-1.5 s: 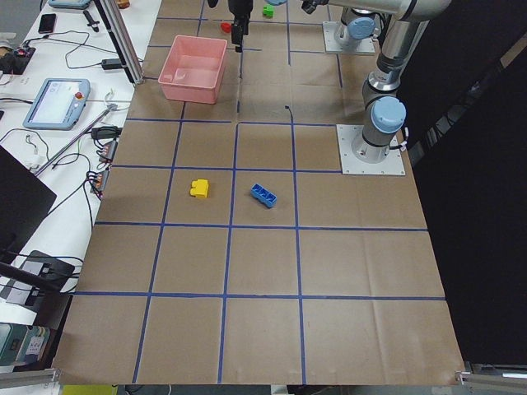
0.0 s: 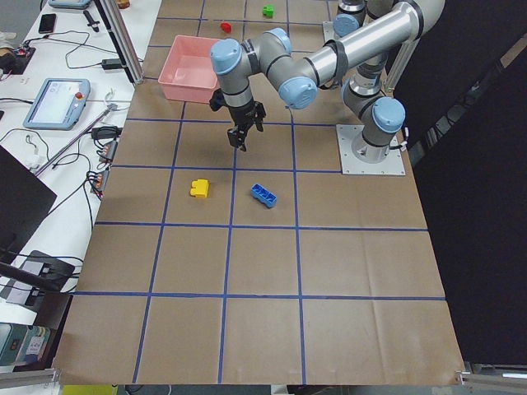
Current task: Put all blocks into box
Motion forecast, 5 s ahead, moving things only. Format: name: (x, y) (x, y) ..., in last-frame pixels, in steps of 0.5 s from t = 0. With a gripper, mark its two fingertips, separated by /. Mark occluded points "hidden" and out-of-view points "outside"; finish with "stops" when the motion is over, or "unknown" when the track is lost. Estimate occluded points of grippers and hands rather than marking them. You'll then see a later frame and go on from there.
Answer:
blue toy block: (263, 196) (263, 196) (261, 192) (253, 180) (245, 168) (228, 140) (205, 99) (190, 75) (184, 71) hidden hidden
robot's left gripper: (245, 148)/(260, 130) (243, 181)/(259, 164) (251, 197)/(265, 180) (257, 197)/(264, 188) (246, 182)/(252, 176) (218, 139)/(225, 134) (194, 93)/(203, 90) (182, 67)/(190, 67) (178, 69)/(189, 68) (170, 81)/(191, 77) (178, 121)/(200, 113)
robot's right gripper: outside outside outside outside (266, 8)/outside (267, 13)/(267, 4) (268, 14)/(268, 7) (264, 9)/(265, 2) outside outside outside

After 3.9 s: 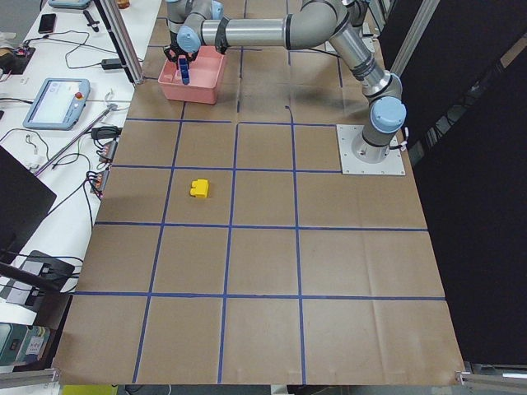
blue toy block: (184, 71) hidden hidden hidden hidden (194, 80) (194, 80) (194, 80) (194, 80) hidden hidden
yellow toy block: (199, 188) (199, 188) (199, 188) (199, 188) (199, 188) (199, 189) (199, 190) (196, 179) (190, 150) (180, 102) (182, 88)
green toy block: hidden hidden hidden hidden hidden (201, 54) (202, 66) (203, 68) (203, 68) hidden hidden
robot's left gripper: (179, 69)/(188, 68) (171, 77)/(191, 74) (176, 116)/(198, 109) (186, 156)/(210, 153) (184, 174)/(207, 176) (192, 189)/(215, 191) (193, 190)/(210, 192) (194, 185)/(199, 186) (187, 156)/(192, 156) (177, 107)/(181, 108) (177, 78)/(181, 78)
robot's right gripper: outside outside outside (206, 8)/outside (200, 43)/(202, 34) (199, 57)/(202, 47) (200, 47)/(203, 36) (205, 18)/(209, 7) outside outside (211, 10)/(223, 1)

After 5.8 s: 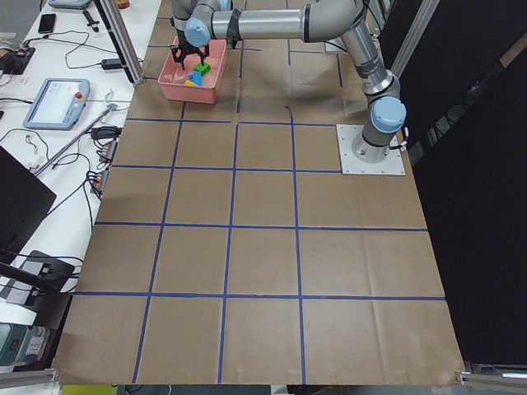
red toy block: hidden hidden hidden (212, 12) (209, 20) (205, 30) (201, 40) (195, 54) stops
robot's left gripper: (186, 71)/(202, 67) (201, 67)/(217, 57) (219, 60)/(227, 45) (223, 55)/(226, 39) (225, 52)/(227, 35) stops
robot's right gripper: (218, 27)/(230, 19) (220, 29)/(228, 24) (221, 29)/(225, 27) (209, 15)/(213, 12) outside (193, 22)/(196, 19) (194, 44)/(197, 41) (194, 52)/(200, 44) (194, 40)/(201, 31) (212, 9)/outside outside

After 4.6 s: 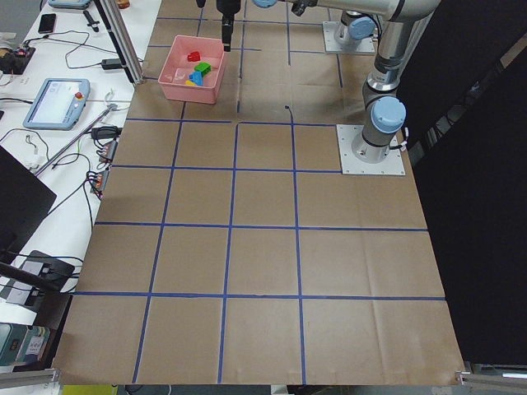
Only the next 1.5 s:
robot's right gripper: (220, 1)/outside outside outside outside

